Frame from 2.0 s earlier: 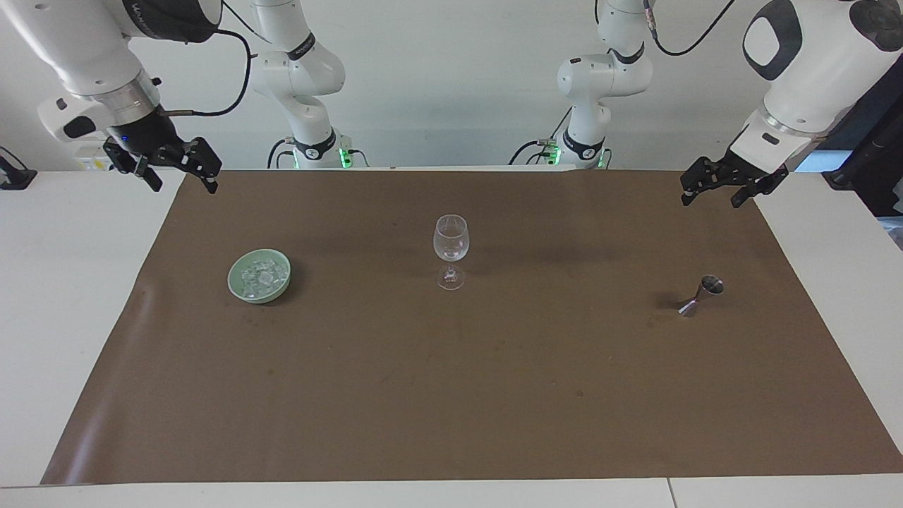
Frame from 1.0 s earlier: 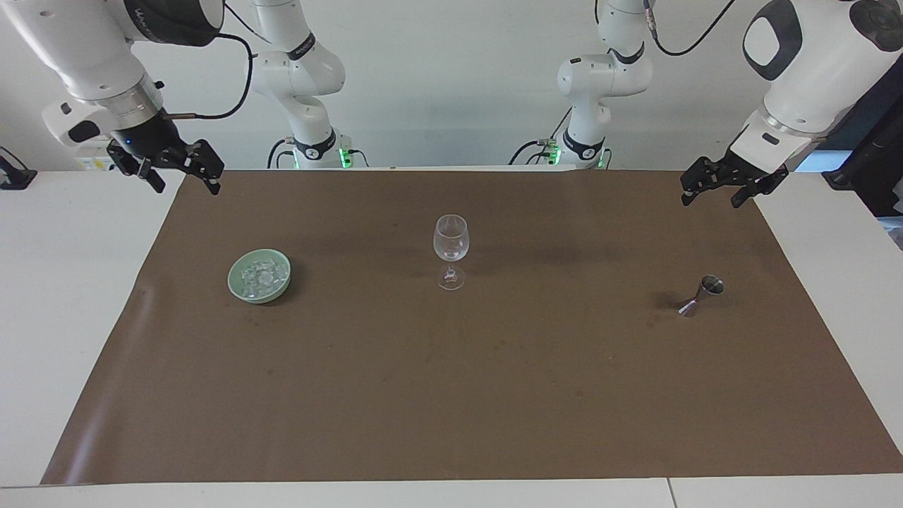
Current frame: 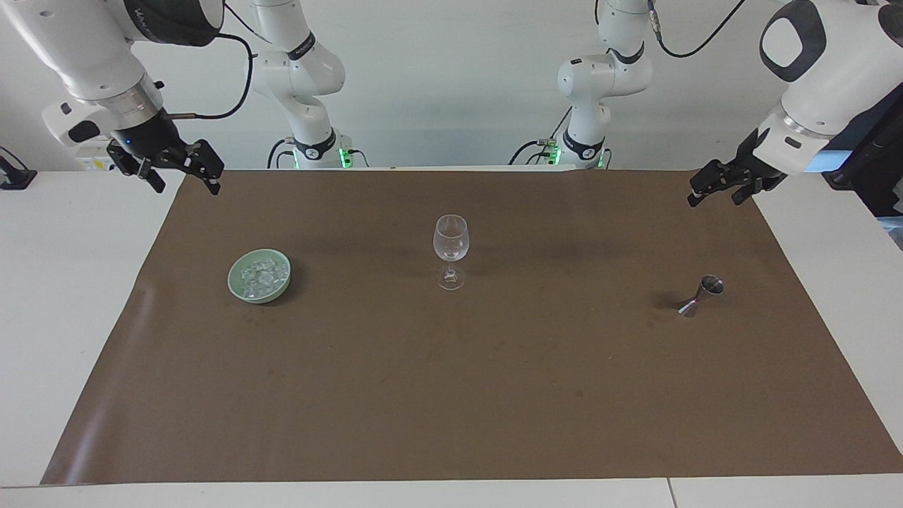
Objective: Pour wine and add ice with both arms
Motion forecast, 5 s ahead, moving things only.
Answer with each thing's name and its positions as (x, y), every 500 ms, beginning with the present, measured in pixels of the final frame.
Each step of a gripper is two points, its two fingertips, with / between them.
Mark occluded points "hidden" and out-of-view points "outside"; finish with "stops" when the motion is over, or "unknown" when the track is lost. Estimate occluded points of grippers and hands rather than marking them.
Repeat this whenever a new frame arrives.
metal jigger: (701, 296) (701, 296) (701, 296) (701, 296) (701, 296) (701, 296) (701, 296) (701, 296) (701, 297) (699, 299) (663, 287)
robot's left gripper: (695, 203)/(735, 200) (715, 248)/(728, 225) (753, 280)/(744, 246) (750, 301)/(737, 265) (728, 316)/(713, 281) (725, 312)/(704, 278) (716, 321)/(693, 288) (713, 321)/(689, 288) (704, 315)/(688, 294) (696, 310)/(690, 302) (659, 301)/(654, 292)
robot's right gripper: (163, 189)/(214, 191) (163, 189)/(214, 191) (163, 189)/(214, 191) (163, 189)/(214, 191) (163, 189)/(214, 191) (163, 189)/(214, 191) (162, 189)/(213, 191) (165, 189)/(217, 190) (179, 216)/(230, 209) (204, 254)/(252, 239) (234, 282)/(270, 268)

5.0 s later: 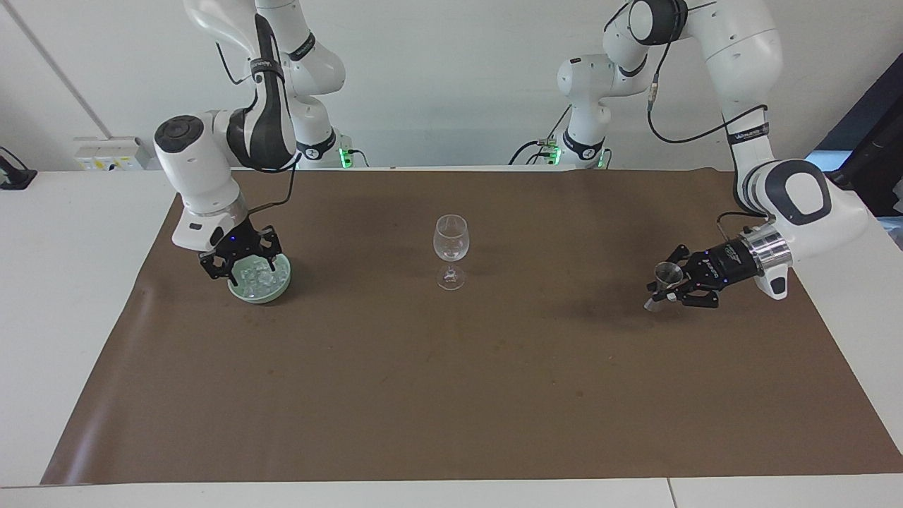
metal jigger: (660, 286) (597, 239) (538, 226) (501, 227) (490, 230) (485, 230) (485, 228) (482, 227) (481, 227) (490, 228) (522, 229)
robot's left gripper: (655, 298)/(650, 289) (591, 253)/(589, 244) (527, 240)/(527, 231) (496, 239)/(496, 231) (489, 242)/(490, 235) (485, 241)/(487, 234) (484, 240)/(486, 234) (482, 238)/(485, 232) (483, 237)/(487, 232) (486, 237)/(489, 231) (514, 235)/(514, 229)
robot's right gripper: (237, 283)/(271, 270) (255, 285)/(282, 273) (246, 285)/(269, 273) (253, 285)/(274, 274) stops

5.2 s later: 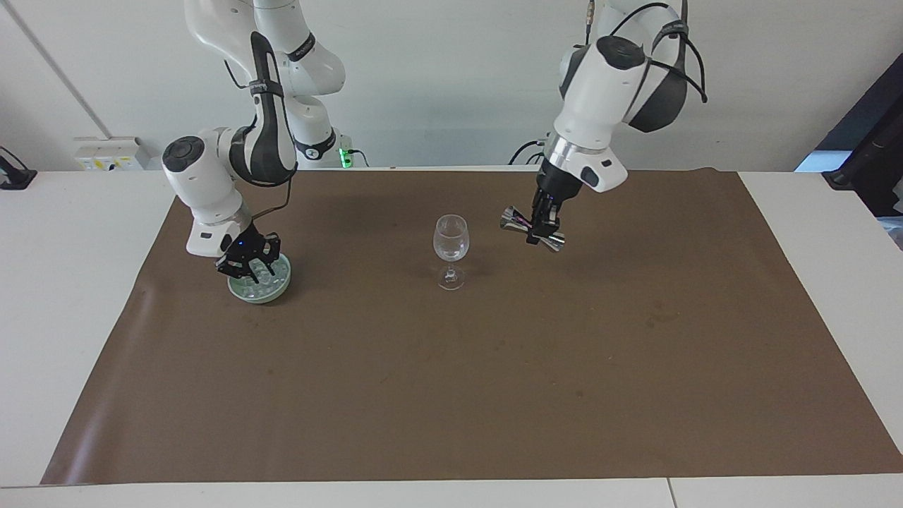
metal jigger: (533, 230) (595, 244) (636, 255) (653, 277) (686, 283) (686, 290) stops
clear ice cube: (264, 275) (263, 274) (264, 266) (304, 236) (407, 206) (447, 219) (452, 223) (450, 227) (451, 250) stops
robot's left gripper: (532, 242)/(532, 235) (599, 259)/(595, 251) (643, 268)/(638, 261) (648, 288)/(643, 280) (682, 294)/(677, 286) (683, 302)/(677, 294) (686, 303)/(675, 288) (706, 301)/(686, 269) (744, 285)/(735, 259) (720, 255)/(746, 239) (725, 232)/(764, 226)
robot's right gripper: (257, 281)/(271, 274) (253, 278)/(267, 271) (251, 273)/(265, 265) (293, 240)/(309, 233) (400, 205)/(417, 201) (444, 221)/(460, 218) (444, 224)/(459, 221) (441, 223)/(458, 220) (428, 217)/(455, 213) (325, 232)/(371, 236) (222, 236)/(268, 244)

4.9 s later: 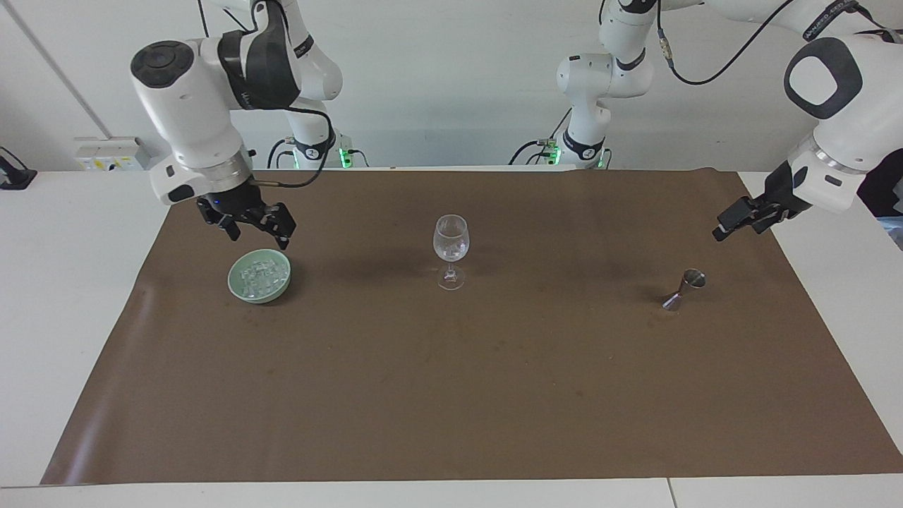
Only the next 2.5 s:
robot's left gripper: (720, 236)/(757, 229) (732, 223)/(774, 219) (712, 198)/(757, 198) (704, 196)/(751, 196) (698, 196)/(745, 197) (696, 196)/(742, 197)
robot's right gripper: (238, 238)/(283, 246) (191, 224)/(238, 229) (161, 186)/(211, 190) (153, 180)/(202, 185) stops

